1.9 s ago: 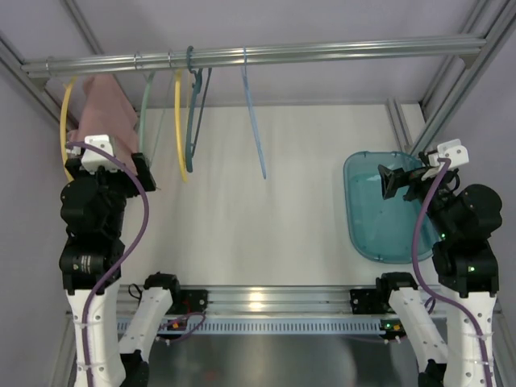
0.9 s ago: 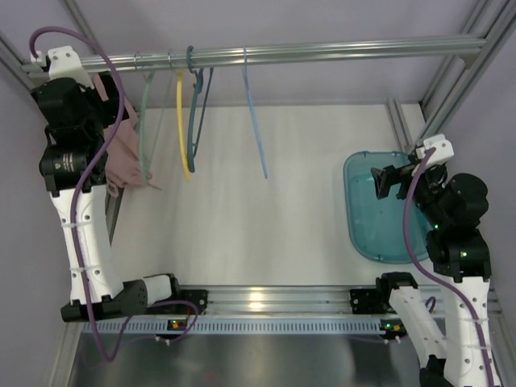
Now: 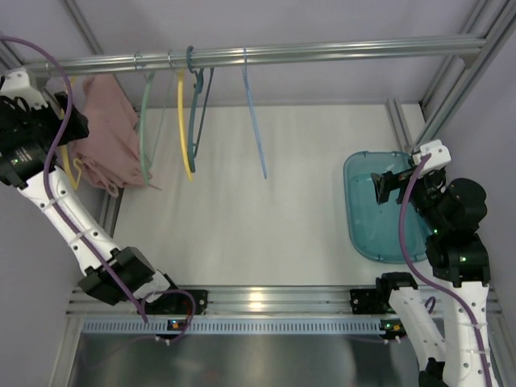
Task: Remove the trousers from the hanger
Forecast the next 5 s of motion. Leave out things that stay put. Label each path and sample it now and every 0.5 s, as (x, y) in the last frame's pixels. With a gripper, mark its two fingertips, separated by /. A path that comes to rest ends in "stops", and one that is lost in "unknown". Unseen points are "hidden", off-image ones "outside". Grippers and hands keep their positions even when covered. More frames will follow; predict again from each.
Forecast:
pink trousers: (108, 135) (110, 131) (109, 133) (112, 129) (109, 133) (122, 133) (115, 132) (117, 121) (107, 127) (114, 129) (137, 154)
yellow hanger with metal hook: (69, 127) (73, 122) (71, 124) (71, 116) (68, 121) (75, 128) (77, 126) (82, 113) (81, 118) (84, 118) (114, 151)
robot's left gripper: (49, 126)/(84, 120) (76, 130)/(101, 126) (71, 115)/(93, 111) (75, 112)/(87, 109) (74, 109)/(86, 105) (69, 104)/(80, 101) (74, 112)/(86, 110) (90, 115)/(93, 115) (88, 111)/(91, 109) (92, 112)/(95, 111) (123, 154)/(127, 153)
robot's right gripper: (373, 173)/(408, 161) (372, 175)/(406, 163) (371, 177)/(405, 166) (370, 178)/(403, 167) (369, 178)/(402, 167) stops

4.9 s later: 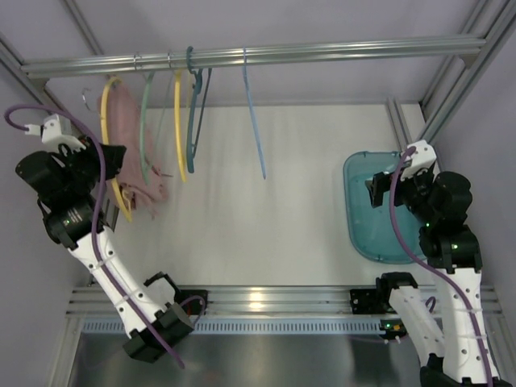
pink trousers: (134, 150) (161, 185) (195, 205) (215, 210) (238, 225) (275, 214) (301, 176) (321, 160) (318, 154) (323, 153) (325, 160)
yellow hanger with metal hook: (110, 147) (138, 177) (175, 198) (194, 196) (225, 205) (261, 181) (291, 153) (313, 142) (319, 140) (324, 141) (326, 147)
light blue hanger: (253, 119) (253, 119) (253, 119) (253, 119) (253, 119) (253, 119) (235, 112) (223, 113) (220, 117) (211, 118) (218, 118)
robot's left gripper: (119, 147)/(122, 146) (149, 199)/(152, 199) (176, 209)/(178, 211) (192, 205)/(194, 208) (212, 219)/(213, 222) (251, 204)/(252, 207) (294, 155)/(297, 158) (323, 141)/(326, 142) (328, 135)/(332, 135) (333, 136)/(337, 136) (335, 140)/(339, 141)
robot's right gripper: (367, 180)/(399, 169) (368, 177)/(400, 164) (369, 178)/(401, 164) (368, 178)/(400, 164) (366, 174)/(398, 161) (366, 171)/(397, 158) (370, 179)/(404, 162) (351, 188)/(378, 170) (328, 191)/(351, 168) (320, 177)/(346, 156) (327, 190)/(352, 165)

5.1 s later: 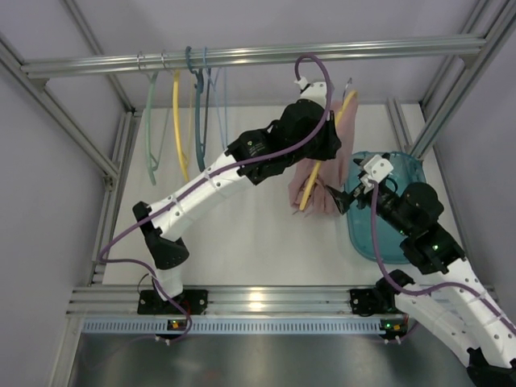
pink trousers: (325, 161) (326, 161) (329, 158) (331, 159) (331, 158) (341, 146) (397, 134) (427, 162) (409, 192) (401, 201) (394, 199)
yellow hanger with metal hook: (326, 148) (326, 148) (329, 144) (329, 145) (323, 142) (317, 143) (301, 170) (296, 175) (281, 157) (270, 143) (266, 129)
light blue hanger: (220, 118) (218, 118) (211, 118) (216, 118) (209, 118) (219, 118) (215, 118) (214, 118) (218, 118) (209, 118) (216, 118)
robot's left gripper: (335, 142)/(339, 143) (337, 142)/(341, 142) (339, 140)/(343, 140) (336, 142)/(340, 143) (329, 140)/(333, 141) (324, 142)/(327, 142) (309, 168)/(312, 169) (304, 172)/(307, 172) (290, 155)/(293, 156) (276, 143)/(280, 144) (272, 121)/(276, 121)
robot's right gripper: (326, 185)/(352, 161) (319, 180)/(345, 158) (330, 166)/(352, 153) (345, 151)/(345, 151) (350, 135)/(350, 135) (366, 116)/(366, 116) (446, 89)/(446, 89) (469, 118)/(469, 118) (423, 170)/(423, 170) (380, 184)/(380, 184) (350, 173)/(367, 165)

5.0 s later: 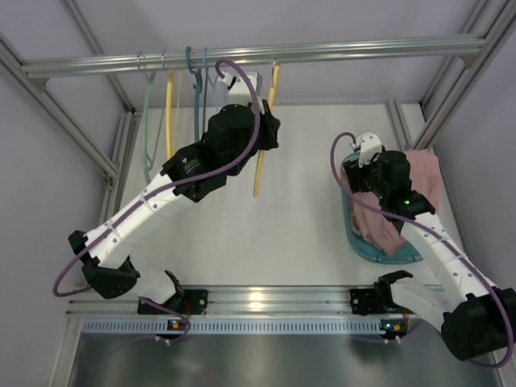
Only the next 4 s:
yellow hanger with metal hook: (266, 129) (256, 109) (254, 99) (258, 102) (255, 117) stops
robot's left gripper: (272, 121)/(276, 121) (262, 104)/(265, 104) (266, 108)/(269, 107) (261, 108)/(273, 105) (245, 123)/(274, 119) (230, 128)/(262, 129) (214, 116)/(249, 126) (136, 110)/(174, 109) (98, 157)/(138, 149)
robot's right gripper: (350, 173)/(368, 165) (354, 181)/(382, 169) (358, 173)/(387, 162) (359, 173)/(389, 162) (360, 173)/(392, 162) (357, 169)/(390, 158) (354, 166)/(385, 155) (350, 156)/(382, 144) (345, 155)/(375, 143)

